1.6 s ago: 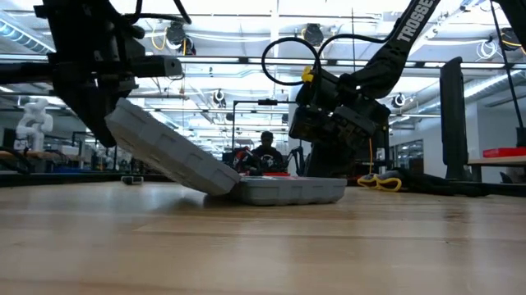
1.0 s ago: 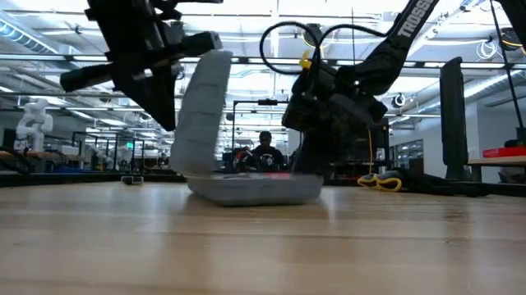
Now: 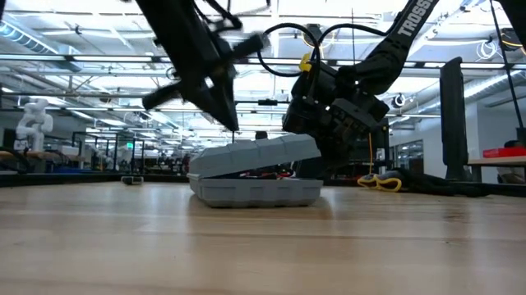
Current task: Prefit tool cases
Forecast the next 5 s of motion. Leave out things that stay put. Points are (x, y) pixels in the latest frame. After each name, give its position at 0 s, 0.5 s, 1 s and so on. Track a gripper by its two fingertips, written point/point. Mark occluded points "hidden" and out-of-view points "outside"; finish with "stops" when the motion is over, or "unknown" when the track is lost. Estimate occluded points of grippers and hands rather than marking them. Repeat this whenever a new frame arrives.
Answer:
gray plastic tool case: (256, 172) (261, 175) (265, 179) stops
robot's left gripper: (235, 128)/(236, 128) (255, 172)/(256, 171) (254, 170)/(255, 169) (260, 148)/(261, 148) (256, 34)/(256, 34) outside outside outside outside (120, 17)/(119, 16) (113, 67)/(112, 67)
robot's right gripper: (293, 190)/(293, 190) (296, 192)/(296, 192) (308, 188)/(308, 188) (311, 178)/(311, 178) (310, 109)/(310, 109) outside outside outside outside outside (464, 36)/(464, 36)

